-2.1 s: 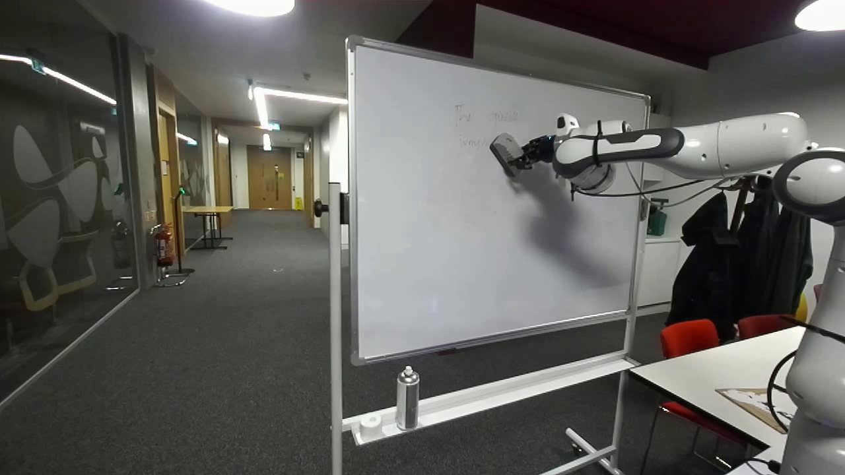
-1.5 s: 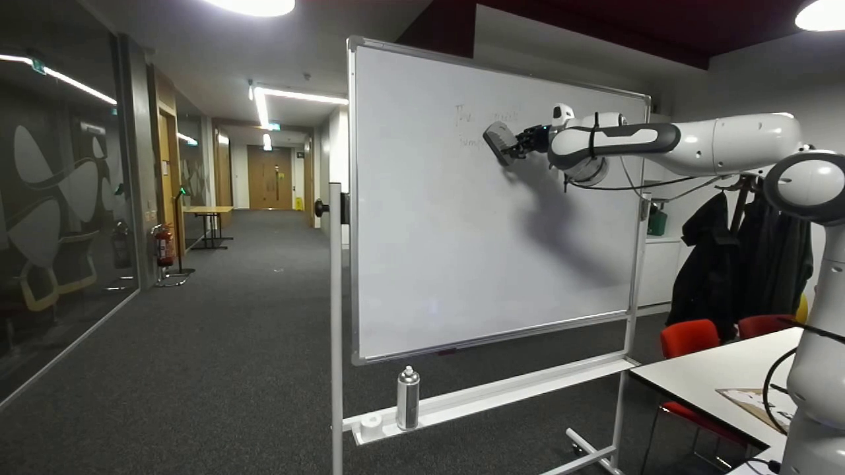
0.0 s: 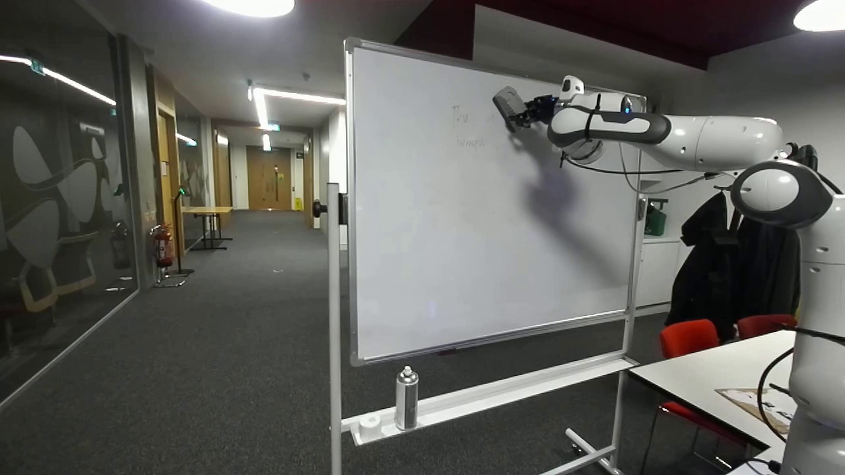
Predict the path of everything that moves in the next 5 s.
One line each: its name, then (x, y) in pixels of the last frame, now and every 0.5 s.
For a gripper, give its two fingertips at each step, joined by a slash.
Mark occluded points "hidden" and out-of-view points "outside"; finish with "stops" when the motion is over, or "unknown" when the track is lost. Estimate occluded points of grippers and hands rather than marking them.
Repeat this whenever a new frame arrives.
grey whiteboard eraser: (510, 108) (479, 127) (465, 131) (474, 110) (477, 101) (469, 111) (458, 126) (470, 129) (486, 128) (510, 122) (512, 123)
gripper: (519, 106)/(509, 116) (486, 124)/(478, 136) (473, 132)/(466, 145) (483, 106)/(475, 118) (490, 95)/(481, 107) (477, 108)/(469, 121) (466, 123)/(459, 137) (477, 124)/(468, 136) (495, 126)/(485, 136) (520, 121)/(508, 127) (526, 121)/(514, 126)

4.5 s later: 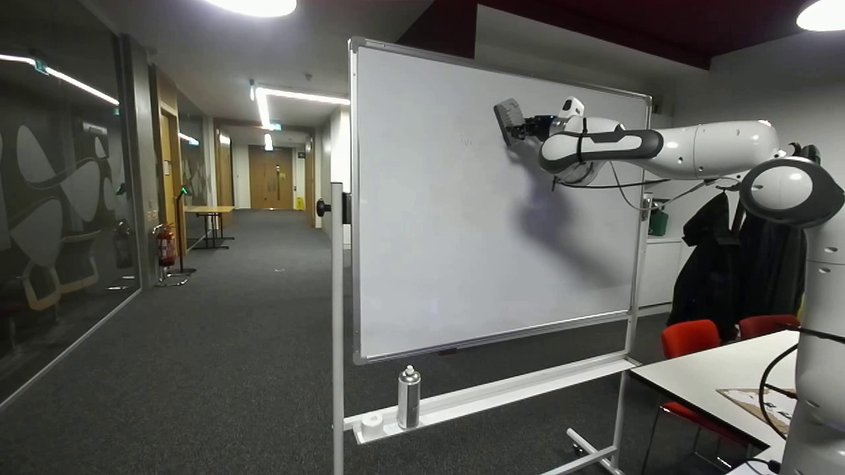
grey whiteboard eraser: (510, 121) (512, 123) (514, 124) (498, 134) (485, 145) (484, 147) (490, 144) (502, 140) (513, 135) (525, 129) (540, 122)
gripper: (519, 121)/(507, 127) (526, 121)/(514, 126) (522, 123)/(510, 128) (507, 131)/(495, 138) (491, 145)/(481, 154) (492, 146)/(482, 153) (498, 144)/(487, 150) (524, 133)/(512, 137) (526, 132)/(514, 136) (528, 130)/(517, 133) (554, 119)/(541, 122)

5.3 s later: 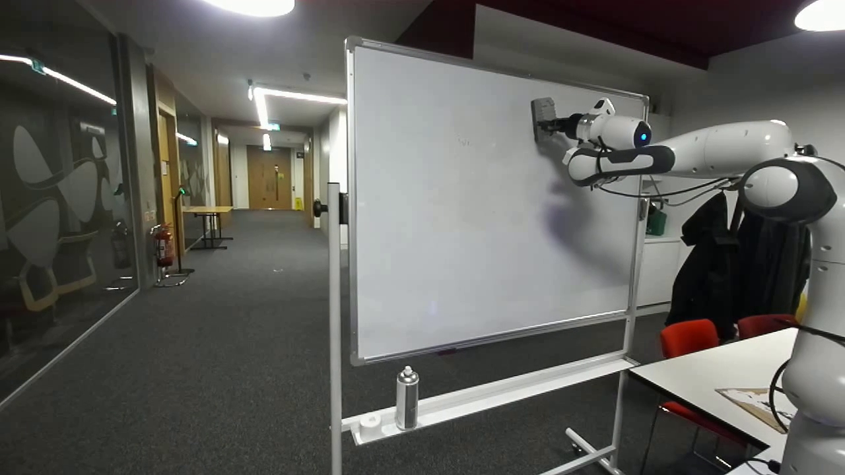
grey whiteboard eraser: (544, 119) (509, 124) (463, 146) (445, 166) (444, 186) (468, 200) (496, 236) (524, 273) (549, 308) (561, 323) (572, 338)
gripper: (550, 120)/(538, 122) (518, 122)/(507, 128) (473, 144)/(463, 154) (453, 162)/(445, 174) (453, 182)/(444, 193) (477, 195)/(468, 204) (508, 240)/(497, 248) (540, 292)/(528, 299) (560, 308)/(545, 309) (575, 333)/(560, 335) (578, 336)/(564, 338)

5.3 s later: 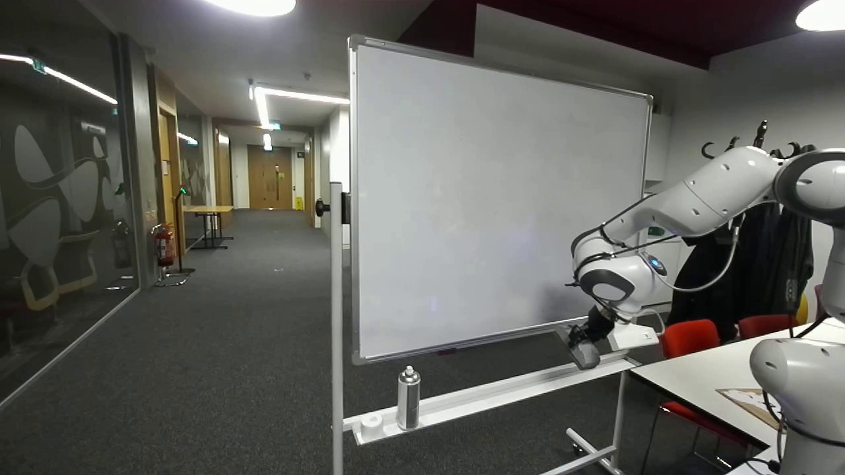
grey whiteboard eraser: (578, 346) (630, 373) (663, 400) (668, 411) (650, 395) (630, 377) (621, 368) stops
gripper: (586, 346)/(572, 348) (645, 376)/(629, 379) (672, 398)/(655, 401) (680, 413)/(663, 417) (649, 385)/(634, 389) (631, 368)/(616, 371) stops

